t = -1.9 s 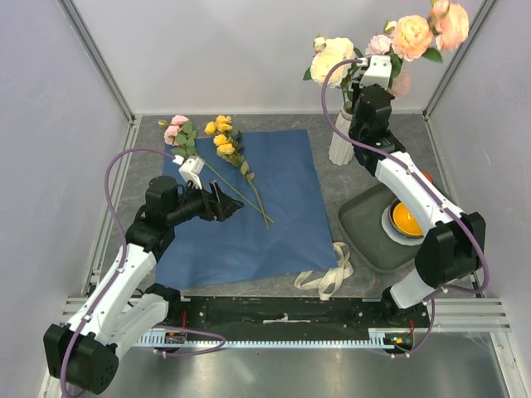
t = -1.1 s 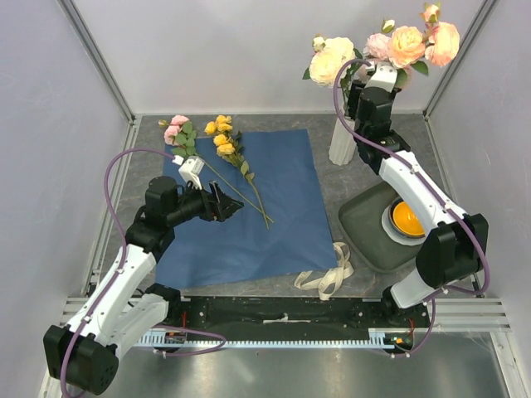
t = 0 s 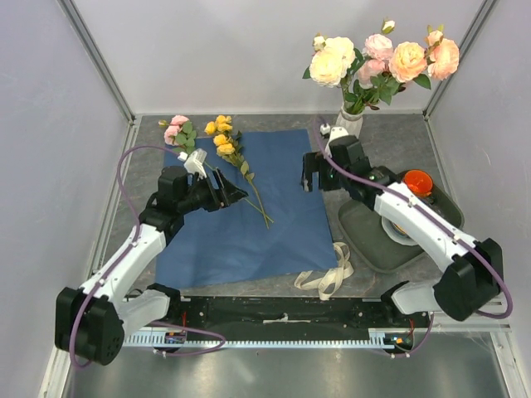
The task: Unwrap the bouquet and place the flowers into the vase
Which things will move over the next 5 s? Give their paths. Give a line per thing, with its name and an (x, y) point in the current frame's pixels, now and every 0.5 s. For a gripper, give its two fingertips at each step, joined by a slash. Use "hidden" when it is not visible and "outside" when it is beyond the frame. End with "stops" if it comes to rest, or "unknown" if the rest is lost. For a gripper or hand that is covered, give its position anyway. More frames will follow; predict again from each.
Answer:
pink rose stem: (196, 154) (196, 154) (196, 154) (196, 154) (196, 154) (190, 150) (152, 126) (151, 104) (238, 123) (250, 136) (244, 136)
robot's left gripper: (233, 197)/(246, 193) (239, 176)/(248, 169) (215, 187)/(222, 177) (210, 173)/(213, 166) (209, 166)/(210, 163) (211, 165)/(211, 165) (168, 134)/(168, 134) (179, 125)/(179, 125) (245, 174)/(245, 174) (253, 184)/(253, 184) (255, 189)/(255, 189)
robot's right gripper: (303, 181)/(329, 178) (301, 201)/(325, 195) (302, 206)/(325, 199) (301, 207)/(325, 200) (304, 207)/(328, 200) (305, 205)/(329, 199) (304, 202)/(328, 197) (287, 201)/(307, 192) (262, 180)/(268, 176) (244, 174)/(250, 170) (245, 177)/(253, 173)

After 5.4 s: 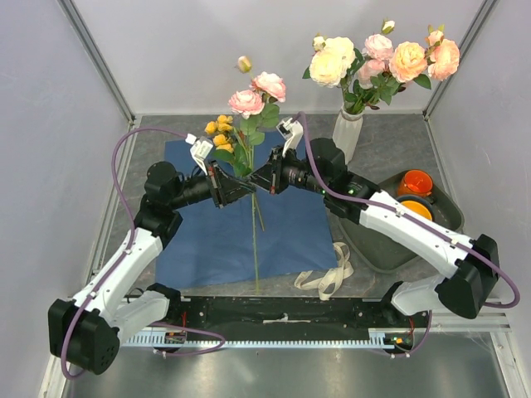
pink rose stem: (254, 136) (362, 61) (388, 21) (398, 2) (393, 14) (381, 40) (374, 57) (371, 68) (375, 74) (361, 78) (360, 85)
robot's left gripper: (254, 187)/(255, 188) (249, 180)/(256, 187) (248, 180)/(256, 187) (244, 178)/(253, 184) (243, 177)/(252, 183) (243, 177)/(252, 183) (243, 177)/(252, 182) (242, 176)/(251, 182) (243, 177)/(252, 182) (238, 176)/(248, 177) (240, 183)/(249, 177)
robot's right gripper: (249, 176)/(249, 176) (344, 99)/(344, 99) (398, 38)/(398, 38) (407, 5)/(407, 5) (394, 14)/(394, 14) (370, 60)/(370, 60) (366, 80)/(366, 80) (350, 94)/(363, 95) (339, 110)/(371, 112) (312, 170)/(338, 169) (306, 192)/(330, 188)

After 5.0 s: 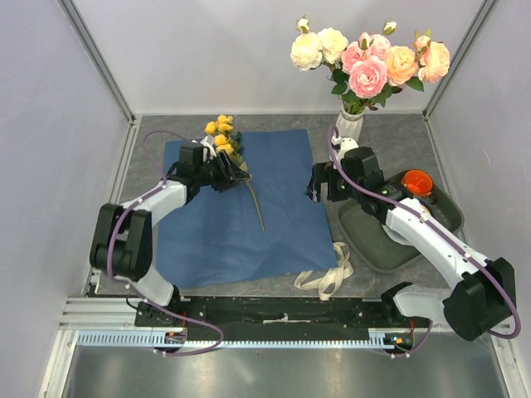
yellow rose stem: (234, 158) (234, 158) (232, 163) (231, 164) (234, 163) (248, 153) (258, 119) (257, 108) (268, 113) (277, 118) (278, 118)
robot's left gripper: (240, 183)/(249, 177) (253, 188)/(258, 185) (248, 196)/(259, 191) (240, 196)/(250, 192) (244, 208)/(246, 207) (259, 190)/(259, 190) (257, 202)/(257, 202) (250, 220)/(250, 220) (257, 222)/(257, 222) (248, 232)/(248, 232) (247, 239)/(247, 239)
robot's right gripper: (306, 192)/(331, 188) (308, 199)/(332, 194) (308, 202)/(331, 197) (306, 203)/(329, 198) (305, 204)/(328, 199) (299, 202)/(320, 199) (270, 182)/(282, 175) (267, 179)/(269, 165) (260, 182)/(257, 169) (274, 190)/(273, 170) (260, 191)/(256, 174)

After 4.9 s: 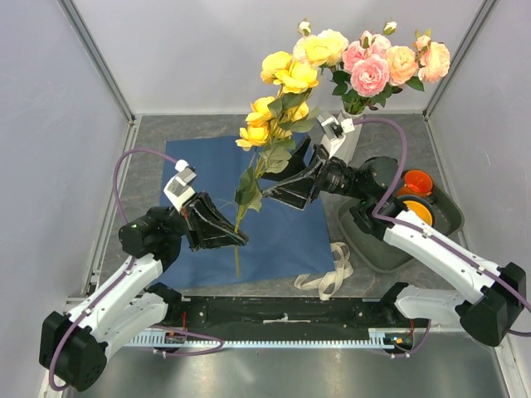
yellow rose stem: (277, 118) (283, 121) (298, 115) (369, 99) (444, 87) (443, 86) (442, 85) (434, 83) (424, 80) (415, 81) (411, 85)
robot's left gripper: (247, 239)/(247, 239) (249, 241)/(249, 241) (251, 241)/(251, 241) (242, 189)/(247, 216) (240, 186)/(256, 203) (237, 191)/(258, 209) (231, 190)/(252, 207) stops
robot's right gripper: (261, 190)/(258, 173) (253, 190)/(248, 177) (254, 186)/(254, 186) (324, 136)/(324, 136) (395, 115)/(395, 115) (368, 96)/(368, 96) (393, 82)/(393, 82) (402, 72)/(402, 72) (393, 74)/(393, 74) (388, 80)/(388, 80) (383, 85)/(383, 85)

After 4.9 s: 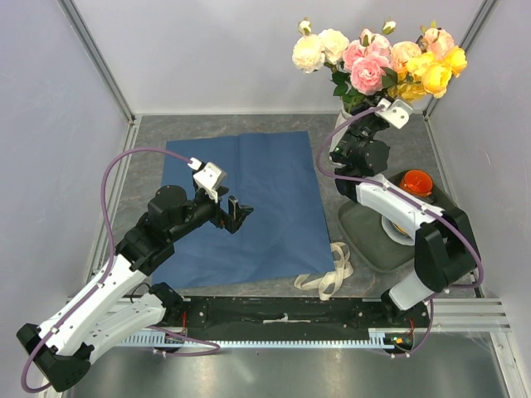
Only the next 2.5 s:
yellow rose stem: (412, 85) (400, 89) (389, 93) (390, 98) stops
robot's right gripper: (384, 84)/(384, 84) (374, 93)/(374, 93) (367, 99)/(370, 101) (355, 102)/(373, 111) (331, 122)/(360, 128) (317, 152)/(346, 153)

